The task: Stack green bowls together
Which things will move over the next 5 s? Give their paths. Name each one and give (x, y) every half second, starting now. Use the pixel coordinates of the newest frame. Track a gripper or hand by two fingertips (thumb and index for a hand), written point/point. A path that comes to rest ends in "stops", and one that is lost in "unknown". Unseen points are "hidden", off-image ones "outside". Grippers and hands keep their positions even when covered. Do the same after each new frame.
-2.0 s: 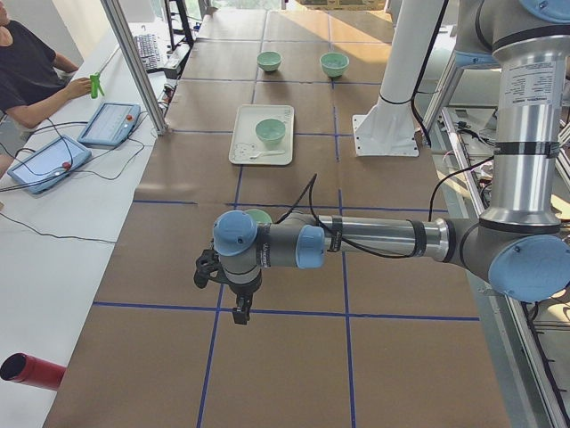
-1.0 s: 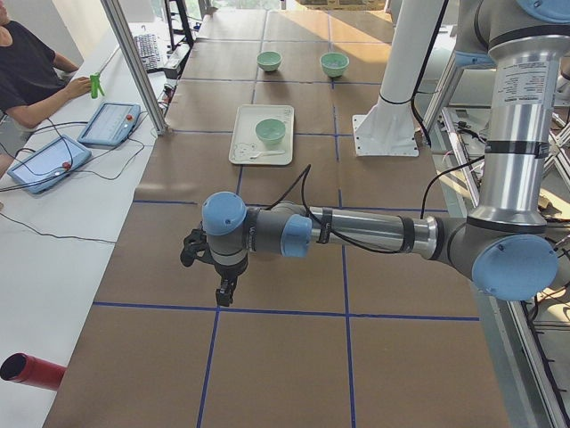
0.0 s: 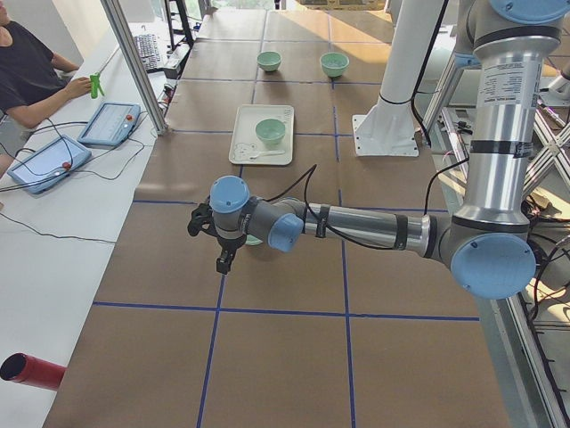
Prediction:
small green bowl: (253, 227) (253, 227) (253, 227) (253, 227) (253, 225) (251, 219) (247, 207) (243, 191) (241, 161) (244, 140) (253, 131)
small green bowl: (269, 61) (269, 61) (269, 61) (269, 61) (269, 61) (269, 61) (269, 61) (268, 60) (263, 55) (258, 50) (254, 46)
left gripper: (222, 273)/(224, 267) (236, 260)/(238, 254) (245, 258)/(246, 252) (251, 255)/(252, 250) (255, 251)/(255, 248) (253, 245)/(254, 242) (250, 234)/(251, 231) (247, 217)/(247, 215) (246, 182)/(246, 180) (249, 156)/(249, 155) (258, 145)/(258, 143)
right gripper: (283, 10)/(283, 8) (273, 26)/(273, 23) (272, 32)/(272, 29) (271, 38)/(271, 35) (272, 44)/(272, 42) (270, 51)/(270, 49) (269, 56)/(269, 54) (268, 58)/(268, 56) (263, 52)/(263, 51) (258, 47)/(258, 46) (254, 44)/(254, 42)
hand (nearer the camera) on the left: (91, 80)/(94, 84) (91, 80)/(94, 84) (91, 80)/(94, 84) (91, 80)/(94, 84) (91, 80)/(94, 84) (91, 80)/(94, 84) (89, 80)/(94, 84) (88, 80)/(93, 84) (90, 82)/(98, 87) (93, 84)/(101, 90) (95, 87)/(101, 93)
hand (with wristwatch) on the right: outside (136, 37)/(143, 38) (139, 37)/(147, 38) (108, 31)/(113, 30) (33, 19)/(28, 13) (11, 17)/(4, 10) (9, 20)/(2, 13) (13, 28)/(7, 21) (52, 54)/(53, 53) (74, 70)/(80, 72) outside

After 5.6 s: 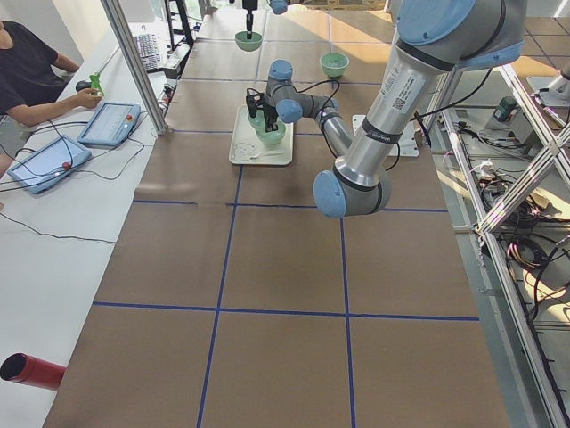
small green bowl: (264, 120) (268, 124) (270, 130) stops
small green bowl: (248, 41) (248, 41) (249, 45) (254, 63) (260, 81) (264, 97) (268, 109) (269, 115) (269, 119) stops
left gripper: (269, 132)/(269, 130) (273, 134)/(273, 131) (271, 140)/(273, 135) (258, 148)/(259, 144) (244, 157)/(246, 152) (233, 167)/(234, 163) (225, 181)/(227, 176) (222, 187)/(224, 182) (220, 193)/(222, 188) (218, 199)/(220, 194) (215, 237)/(217, 231)
right gripper: (249, 39)/(249, 37) (248, 39)/(248, 37) (250, 43)/(250, 41) (255, 59)/(255, 57) (261, 75)/(261, 74) (265, 91)/(265, 89) (268, 105)/(268, 103) (268, 110)/(269, 108) (265, 102)/(265, 99) (261, 93)/(262, 90) (264, 68)/(265, 65)

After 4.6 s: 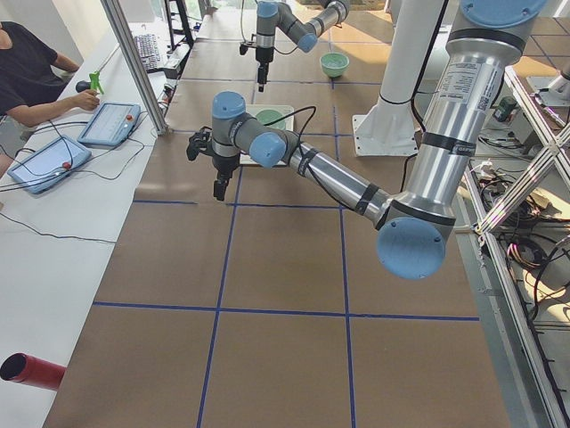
left gripper: (218, 200)/(220, 194) (215, 243)/(217, 237) (211, 286)/(214, 279) (219, 306)/(221, 299) (231, 317)/(233, 309) (243, 328)/(244, 320) (245, 328)/(246, 320) (244, 326)/(245, 318) stops
right gripper: (261, 92)/(262, 88) (264, 64)/(265, 61) (267, 36)/(268, 34) (271, 25)/(272, 22) (275, 20)/(275, 17) (279, 15)/(279, 12) (279, 12)/(279, 9) (282, 10)/(282, 7) outside outside outside

